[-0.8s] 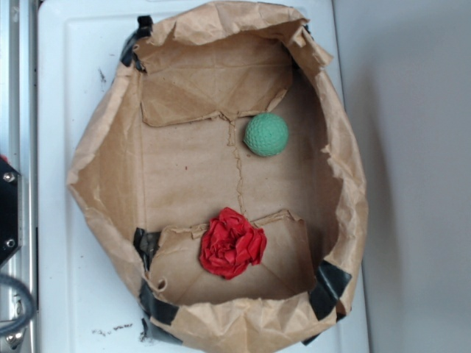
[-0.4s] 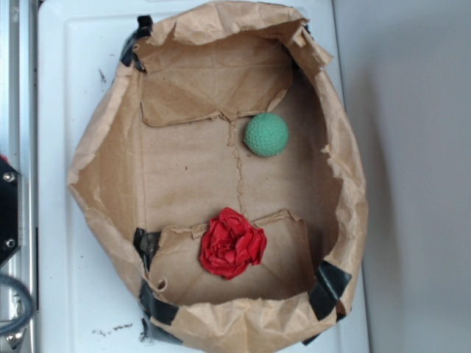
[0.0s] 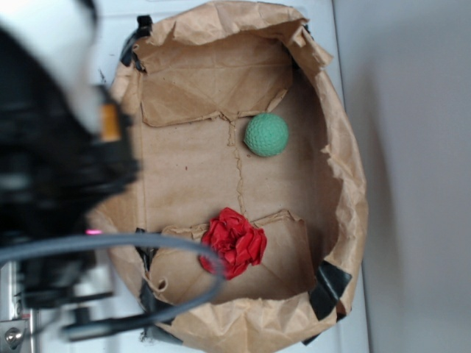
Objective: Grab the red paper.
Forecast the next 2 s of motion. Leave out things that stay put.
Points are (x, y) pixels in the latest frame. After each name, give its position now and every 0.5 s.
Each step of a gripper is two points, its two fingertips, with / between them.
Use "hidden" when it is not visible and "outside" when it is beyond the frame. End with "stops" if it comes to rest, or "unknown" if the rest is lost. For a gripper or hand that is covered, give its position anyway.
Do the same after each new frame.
black robot gripper: (110, 132)/(103, 202) (193, 127)/(188, 191) (276, 121)/(272, 180) (285, 149)/(277, 203) (294, 176)/(282, 226)

